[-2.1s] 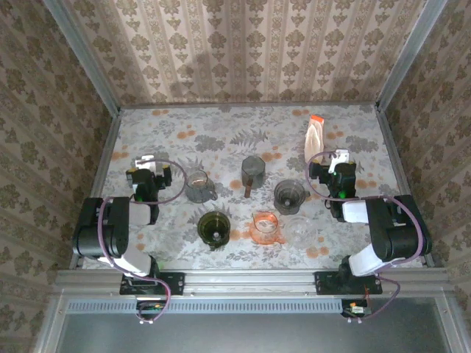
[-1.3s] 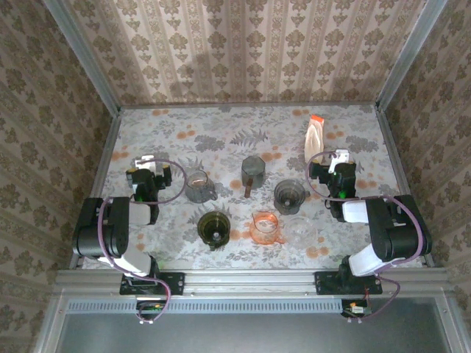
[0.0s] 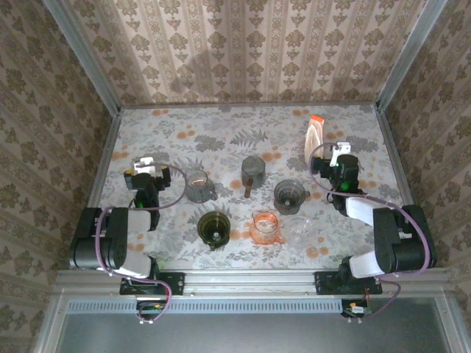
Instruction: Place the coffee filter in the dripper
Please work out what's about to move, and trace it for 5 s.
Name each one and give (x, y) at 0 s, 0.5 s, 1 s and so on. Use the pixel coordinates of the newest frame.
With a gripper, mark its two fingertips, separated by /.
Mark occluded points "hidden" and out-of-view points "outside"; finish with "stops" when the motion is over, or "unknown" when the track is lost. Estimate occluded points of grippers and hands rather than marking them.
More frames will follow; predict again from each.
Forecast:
orange glass pitcher: (266, 228) (266, 228) (266, 228) (266, 228) (266, 228) (266, 228) (264, 229) (261, 229) (258, 230) (254, 231) (253, 231)
robot's left gripper: (134, 169)/(160, 166) (117, 157)/(143, 146) (114, 164)/(135, 146) (147, 150)/(169, 138) (183, 178)/(205, 176) (189, 192)/(210, 191) (187, 195)/(208, 194) (183, 196)/(204, 194) (182, 198)/(203, 196) stops
robot's right gripper: (317, 156)/(343, 157) (331, 149)/(357, 158) (326, 149)/(350, 161) (297, 159)/(322, 165) (279, 191)/(303, 190) (261, 221)/(282, 213) (256, 226)/(277, 218) (244, 227)/(264, 221) (264, 226)/(285, 218) (295, 236)/(320, 231) (304, 249)/(323, 247)

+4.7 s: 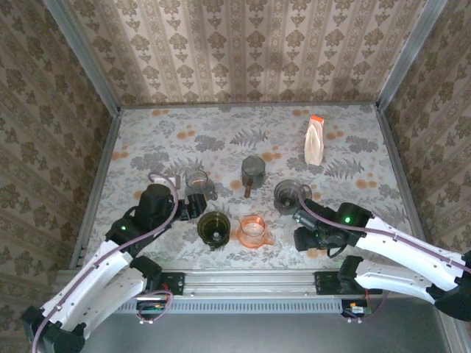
clear dripper: (300, 232) (300, 232) (300, 232) (300, 232) (300, 230) (304, 216) (308, 202) (257, 214) (253, 215) (251, 208) (253, 211)
robot's right gripper: (301, 242)/(324, 239) (301, 249)/(317, 247) (295, 245)/(316, 242) (298, 246)/(316, 244) (299, 242)/(310, 242) (310, 240)/(313, 240) (314, 225)/(316, 224) (272, 232)/(275, 230) (266, 232)/(268, 230) (267, 225)/(269, 224) (266, 224)/(268, 222)

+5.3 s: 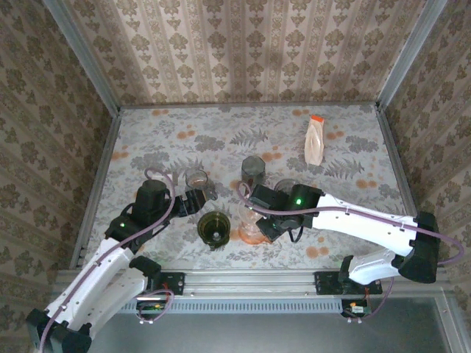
robot's left gripper: (182, 199)/(202, 195) (182, 199)/(202, 195) (181, 199)/(202, 194) (184, 188)/(203, 184) stops
robot's right gripper: (268, 227)/(270, 225) (260, 233)/(276, 221) (265, 217)/(286, 205) (296, 156)/(309, 157) (306, 139)/(316, 141) (304, 135)/(311, 136) (303, 134)/(310, 135) (303, 133)/(309, 134) (304, 136)/(308, 136) (307, 135)/(308, 135) (309, 131)/(309, 131)

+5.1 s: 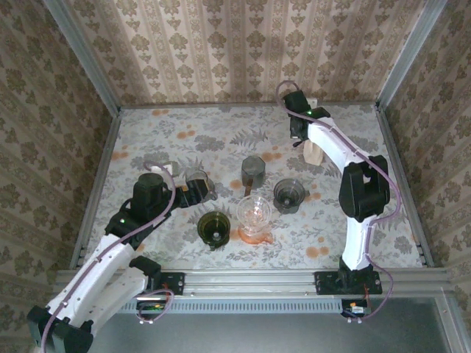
white paper coffee filter: (313, 143) hidden hidden (279, 184) (277, 204) (268, 207) (260, 207) (259, 209) (256, 212) stops
robot's left gripper: (186, 187)/(205, 183) (186, 187)/(205, 183) (186, 187)/(205, 183) (192, 189)/(212, 188) (193, 188)/(212, 188) (190, 189)/(210, 190) (189, 190)/(209, 191) (189, 190)/(209, 191) (189, 190)/(208, 191) (191, 190)/(209, 191) (206, 193)/(219, 195)
robot's right gripper: (309, 130)/(309, 130) (312, 125)/(312, 125) (302, 138)/(303, 138) (286, 181)/(287, 181) (270, 197)/(271, 196) (253, 203)/(254, 203) (250, 201)/(250, 201) (245, 210)/(245, 210) (247, 216)/(248, 216) (241, 217)/(253, 208) (245, 210)/(262, 198)

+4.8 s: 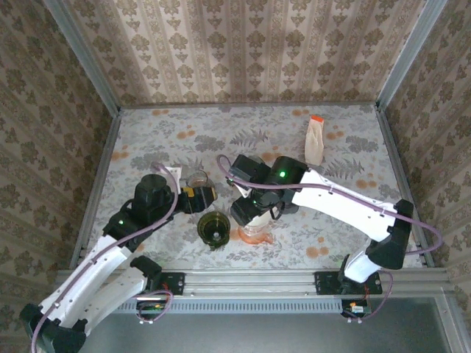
robot's left gripper: (196, 190)/(213, 191) (220, 195)/(235, 201) (226, 197)/(240, 203) (225, 196)/(239, 201) (226, 195)/(241, 201) (232, 199)/(239, 203) (233, 201)/(241, 206) (235, 203)/(240, 206) (237, 205)/(238, 205) (237, 205)/(239, 207) (235, 207)/(241, 210)
robot's right gripper: (240, 216)/(256, 204) (263, 203)/(280, 194) (264, 200)/(272, 195) (267, 199)/(267, 199) (266, 200)/(266, 200) (266, 200)/(266, 200) (266, 200)/(266, 200) (266, 200)/(266, 200) (260, 203)/(272, 195) (254, 211)/(271, 200) (252, 215)/(270, 206)

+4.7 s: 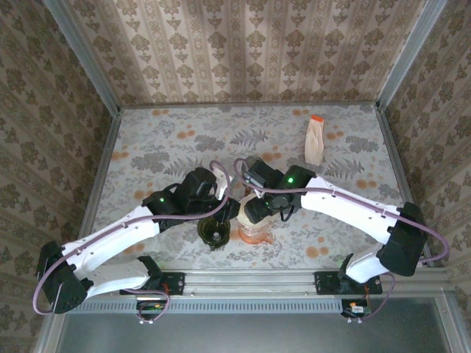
robot's right gripper: (253, 214)/(271, 203) (252, 217)/(270, 208) (252, 218)/(270, 209) (252, 218)/(270, 209) (252, 215)/(270, 206) (262, 205)/(279, 197) (270, 208)/(282, 203) (268, 209)/(284, 202) (270, 211)/(280, 207) (270, 211)/(280, 207) (264, 209)/(282, 202)

